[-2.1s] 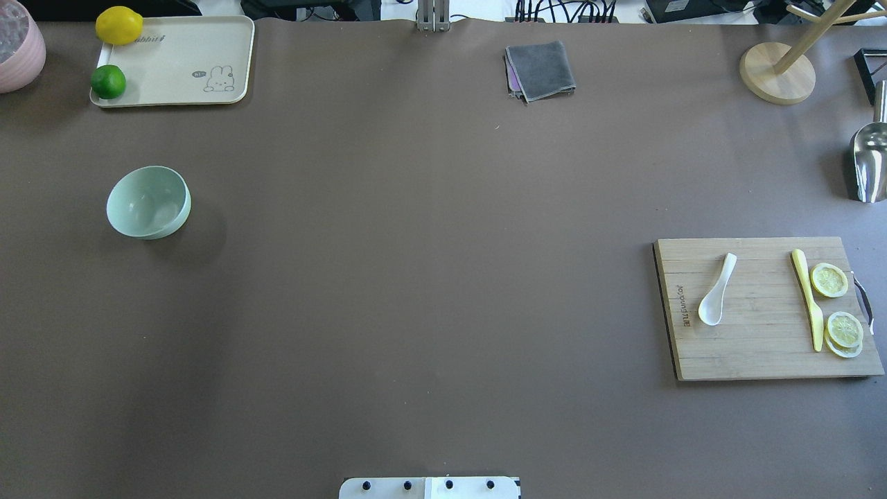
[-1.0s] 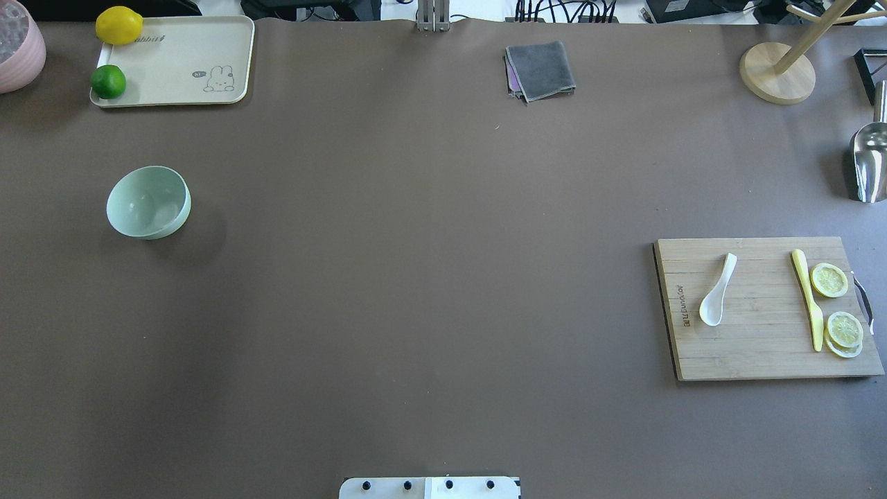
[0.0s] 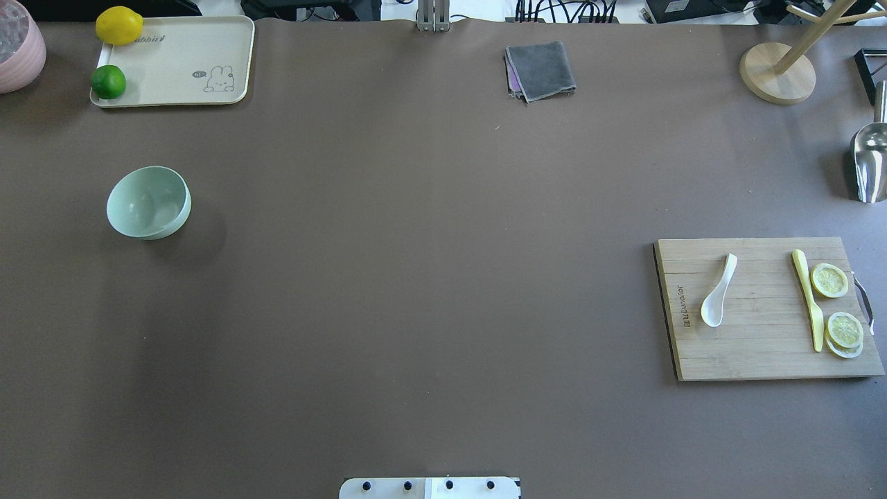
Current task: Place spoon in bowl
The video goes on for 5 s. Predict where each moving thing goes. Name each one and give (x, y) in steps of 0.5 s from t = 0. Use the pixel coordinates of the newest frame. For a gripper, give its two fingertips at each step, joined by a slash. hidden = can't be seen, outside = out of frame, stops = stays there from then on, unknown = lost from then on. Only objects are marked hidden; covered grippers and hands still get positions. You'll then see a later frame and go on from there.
mint green bowl: (148, 202) (148, 202) (148, 202) (151, 202) (205, 189) (312, 192) (404, 218) (422, 232) stops
robot's left gripper: outside (1, 157)/(41, 175) (78, 174)/(117, 186) (109, 192)/(133, 201) (160, 178)/(162, 179) (284, 187)/(286, 186) (374, 220)/(376, 220) (383, 225)/(395, 226) (312, 204)/(359, 208) (129, 171)/(174, 185) (40, 159)/(82, 179)
robot's right gripper: outside (836, 200)/outside (810, 205)/(864, 201) (809, 207)/(863, 203) (809, 207)/(863, 202) (809, 207)/(862, 202) (807, 207)/(861, 203) (805, 206)/(858, 202) (790, 208)/(844, 203) (736, 222)/(790, 231) (707, 263)/(757, 282)

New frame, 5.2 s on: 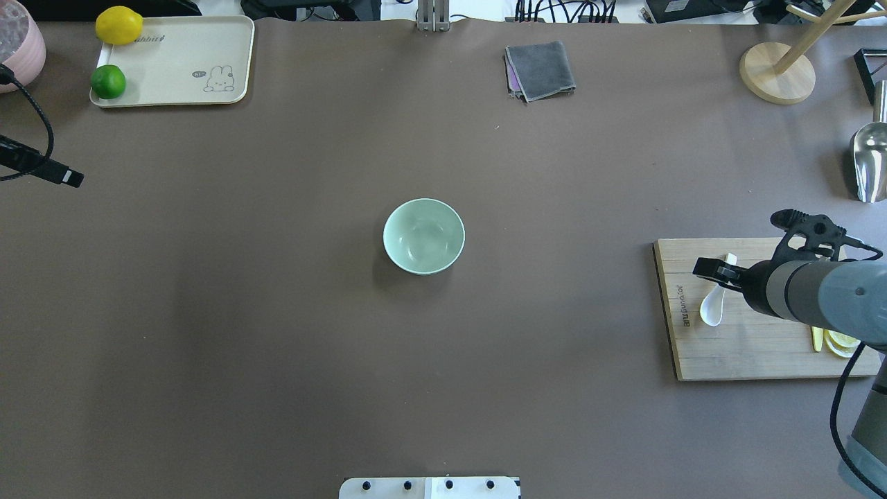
white ceramic spoon: (717, 292) (717, 292) (714, 291) (709, 287) (666, 276) (590, 261) hidden hidden hidden (442, 236) (442, 236)
robot's left gripper: (36, 161)/(78, 180) (33, 162)/(75, 182) (34, 163)/(76, 182) (35, 163)/(77, 182) (35, 163)/(77, 182) (36, 164)/(79, 183) (37, 165)/(79, 183) (37, 166)/(78, 185) (37, 166)/(79, 184) (30, 163)/(73, 181) outside
robot's right gripper: (701, 271)/(752, 290) (701, 276)/(748, 293) (704, 275)/(734, 288) (706, 277)/(709, 278) (664, 260)/(667, 262) (569, 244)/(572, 247) (480, 225)/(483, 228) (438, 221)/(441, 225) (424, 202)/(451, 233) (471, 186)/(521, 220) (629, 175)/(695, 187)

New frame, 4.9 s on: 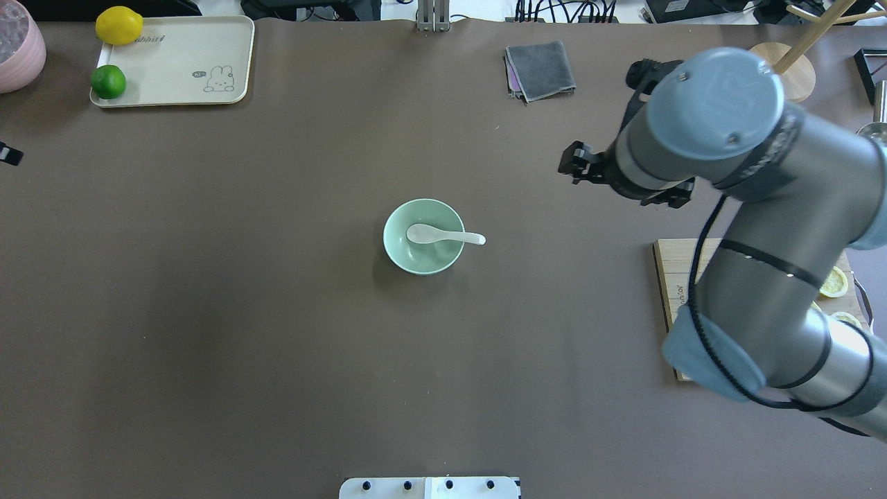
robot's left gripper: outside/(5, 156) outside outside outside outside stops
robot's right gripper: (588, 178)/(651, 195) (773, 175)/(844, 169) outside outside outside outside outside stops

